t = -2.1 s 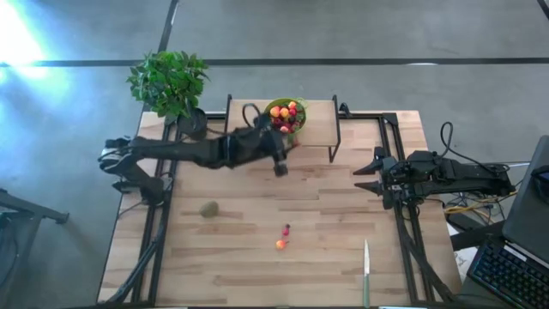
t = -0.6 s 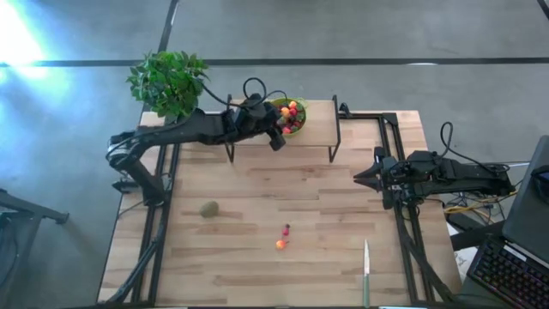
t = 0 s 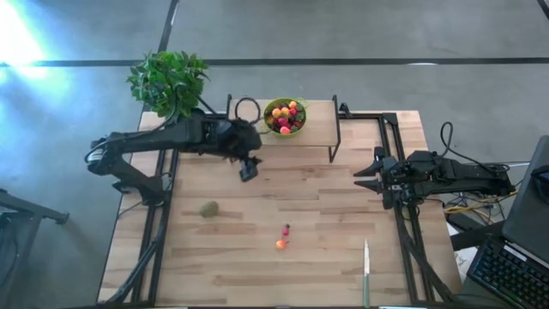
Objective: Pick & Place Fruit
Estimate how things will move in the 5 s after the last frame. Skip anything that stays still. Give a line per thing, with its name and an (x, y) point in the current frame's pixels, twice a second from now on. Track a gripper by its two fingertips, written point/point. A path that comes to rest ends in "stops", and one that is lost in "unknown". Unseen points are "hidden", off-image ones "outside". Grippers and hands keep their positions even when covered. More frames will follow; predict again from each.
robot's left gripper: (259, 148)/(263, 160) (233, 176)/(236, 189) (221, 198)/(222, 210) (214, 201)/(215, 214) (207, 205)/(211, 217) (208, 206)/(211, 217) (215, 207)/(218, 219) (219, 207)/(223, 218) (215, 203)/(220, 214) (223, 195)/(227, 207) (218, 199)/(224, 210)

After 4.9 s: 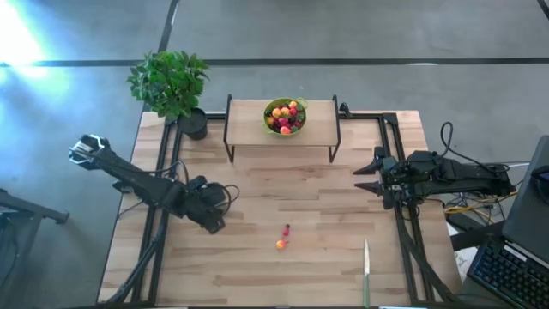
brown kiwi: hidden hidden hidden hidden hidden hidden hidden hidden hidden (268, 163) (276, 132)
robot's left gripper: (220, 199)/(226, 210) (214, 200)/(221, 213) (211, 199)/(219, 215) (213, 201)/(222, 216) (216, 204)/(224, 219) (218, 205)/(226, 219) (222, 203)/(229, 214) (231, 196)/(237, 207) (250, 183)/(257, 194) (268, 152)/(276, 164) (277, 121)/(285, 132)

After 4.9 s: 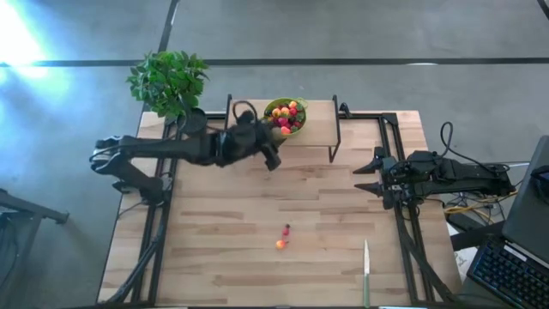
brown kiwi: (275, 135) (278, 123) stops
robot's left gripper: (276, 126)/(284, 138) (281, 111)/(288, 122) (281, 111)/(289, 121) (281, 110)/(288, 121) (280, 109)/(290, 123) (280, 108)/(289, 125) (263, 149)/(267, 170) (242, 178)/(242, 199) (235, 183)/(235, 203) stops
robot's right gripper: (355, 185)/(353, 174) (355, 184)/(353, 175) (354, 183)/(353, 176) (354, 181)/(354, 178) (354, 180)/(354, 178) (354, 182)/(354, 177) (354, 183)/(353, 176) (355, 184)/(353, 174) (349, 175)/(347, 164) (325, 192)/(324, 183) (305, 234)/(301, 225)

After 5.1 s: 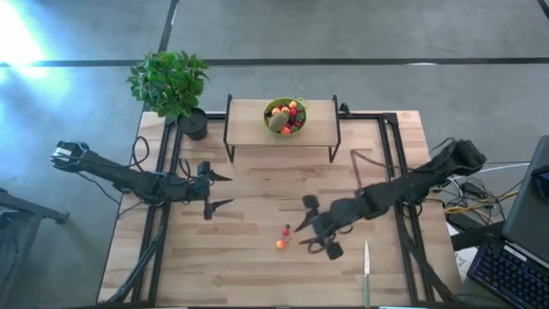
orange-yellow cherry: (280, 245) hidden hidden hidden hidden hidden hidden hidden (287, 175) (294, 117) (295, 112)
robot's right gripper: (301, 241)/(296, 231) (287, 259)/(282, 247) (282, 256)/(277, 243) (283, 250)/(278, 236) (282, 252)/(278, 239) (281, 252)/(278, 240) (280, 249)/(278, 242) (280, 246)/(278, 239) (286, 184)/(286, 177) (292, 122)/(295, 116) (290, 116)/(294, 111)

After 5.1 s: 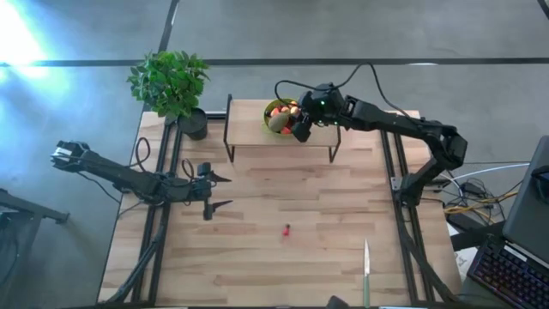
orange-yellow cherry: (295, 112) hidden (299, 122) (299, 122) (299, 122) (299, 122) (299, 122) (299, 122) (299, 122) hidden hidden
robot's right gripper: (291, 116)/(295, 110) (291, 118)/(296, 108) (291, 166)/(291, 155) (290, 227)/(286, 215) (288, 235)/(283, 224) (287, 238)/(282, 226) (286, 241)/(282, 232) (285, 239)/(283, 234) (284, 237)/(282, 232) (284, 197)/(283, 191) (292, 125)/(294, 120)

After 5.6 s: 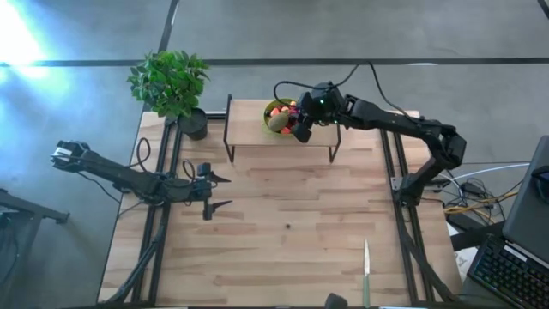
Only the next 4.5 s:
dark blueberry: (287, 226) (287, 226) (287, 226) (287, 226) hidden hidden hidden hidden hidden (298, 177)
robot's right gripper: (292, 115)/(295, 110) (292, 115)/(296, 108) (296, 138)/(299, 129) (293, 210)/(291, 202) (289, 228)/(286, 218) (287, 230)/(285, 221) (287, 229)/(286, 224) (287, 228)/(286, 225) (291, 223)/(290, 220) (297, 183)/(296, 180)

